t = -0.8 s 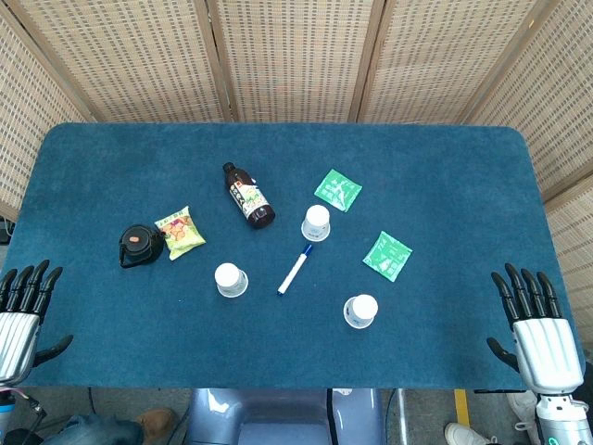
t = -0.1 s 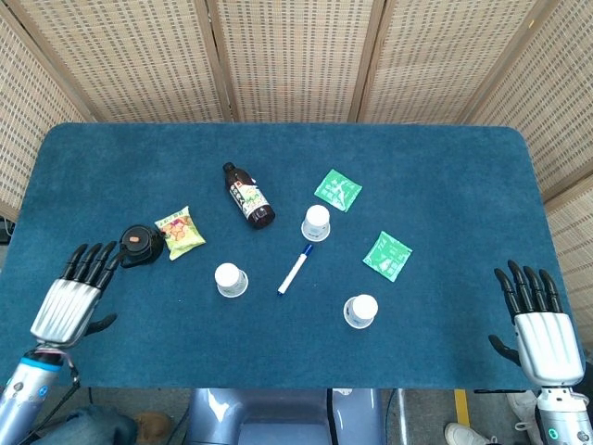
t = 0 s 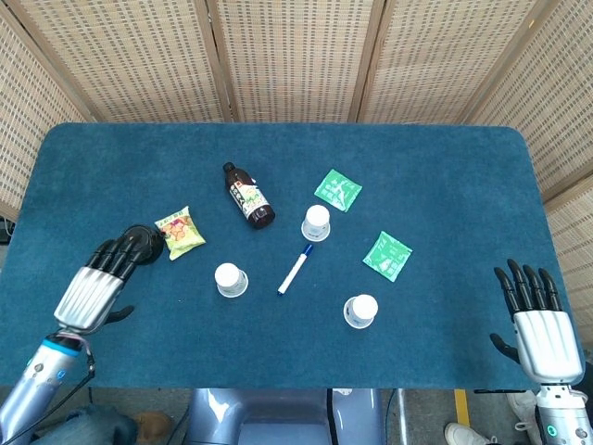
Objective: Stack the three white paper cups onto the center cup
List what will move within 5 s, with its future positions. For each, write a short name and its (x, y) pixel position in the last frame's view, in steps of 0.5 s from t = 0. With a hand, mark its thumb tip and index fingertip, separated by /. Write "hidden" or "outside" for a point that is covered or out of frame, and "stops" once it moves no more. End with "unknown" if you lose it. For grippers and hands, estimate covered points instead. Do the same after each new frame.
white paper cup: (231, 280) (231, 280) (231, 281) (245, 270) (275, 231) (295, 213) (309, 204) (314, 207) (317, 215) stops
left robot hand: (133, 307)/(144, 250) (197, 289)/(222, 249) (217, 291)/(242, 258) (231, 282)/(255, 250) (262, 242)/(283, 210) (288, 223)/(304, 191) (308, 214)/(321, 182) (314, 217)/(326, 186) (319, 220)/(336, 172) (281, 197)/(297, 131) (140, 242)/(127, 174)
right robot hand: (491, 335)/(496, 268) (493, 331)/(499, 264) (495, 327)/(504, 260) (502, 326)/(512, 258) (504, 325)/(514, 257) (504, 325)/(514, 258) (503, 326)/(513, 259) (504, 326)/(514, 259) (505, 327)/(515, 259) (499, 327)/(508, 261) (443, 321)/(426, 264)

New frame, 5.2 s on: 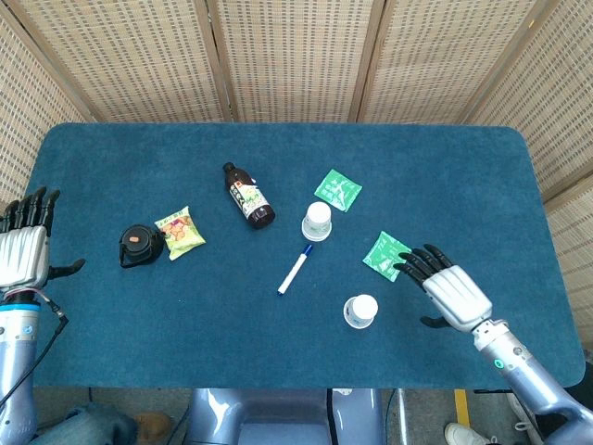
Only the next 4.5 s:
white paper cup: (360, 311) (360, 311) (360, 311) (354, 298) (342, 241) (324, 204) (330, 205) (322, 211) (317, 219) (317, 219)
left robot hand: (84, 261)/(58, 191) (76, 278)/(54, 211) (75, 277)/(54, 210) (78, 278)/(57, 211) (80, 279)/(61, 211) (75, 276)/(55, 209) (75, 277)/(55, 210) (76, 277)/(57, 210) (77, 277)/(59, 209) (80, 276)/(62, 209)
right robot hand: (421, 319)/(394, 266) (376, 325)/(344, 286) (373, 327)/(344, 291) (365, 311)/(347, 283) (352, 255)/(338, 225) (331, 215)/(321, 185) (331, 216)/(322, 187) (327, 217)/(316, 175) (342, 217)/(323, 154) (367, 215)/(346, 151)

